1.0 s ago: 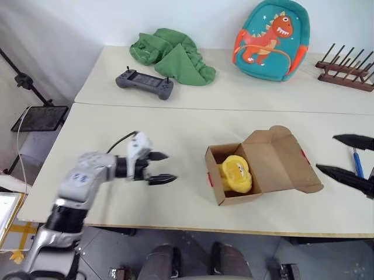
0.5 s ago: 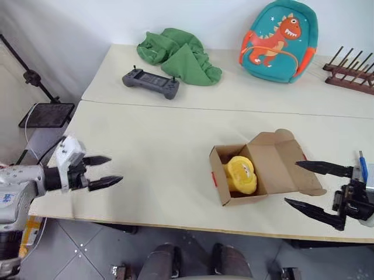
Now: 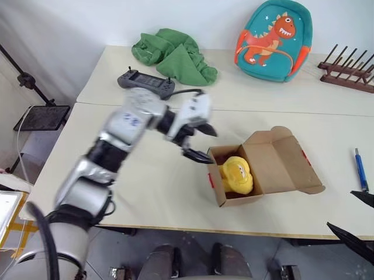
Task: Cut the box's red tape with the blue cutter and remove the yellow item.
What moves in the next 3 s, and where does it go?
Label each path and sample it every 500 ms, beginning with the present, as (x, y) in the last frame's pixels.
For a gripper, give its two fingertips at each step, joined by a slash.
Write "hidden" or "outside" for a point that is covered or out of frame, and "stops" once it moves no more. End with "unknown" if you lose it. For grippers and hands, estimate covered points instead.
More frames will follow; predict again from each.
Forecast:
yellow plush toy: (236, 175) (236, 175) (236, 175) (201, 164) (158, 149) (126, 139) (138, 152)
cardboard box with red tape: (262, 167) (262, 167) (262, 167) (262, 163) (262, 158) (261, 153) (257, 152)
left gripper: (217, 136)/(214, 163) (244, 163)/(239, 179) (237, 163)/(225, 178) (202, 156)/(196, 168) (156, 142)/(154, 150) (119, 131)/(124, 137) (116, 127)/(134, 143)
right gripper: (350, 192)/(327, 223) (360, 188)/(331, 216) (359, 190)/(327, 215) (327, 176)/(302, 203) (289, 159)/(271, 187) (259, 146)/(247, 175) (261, 150)/(250, 179)

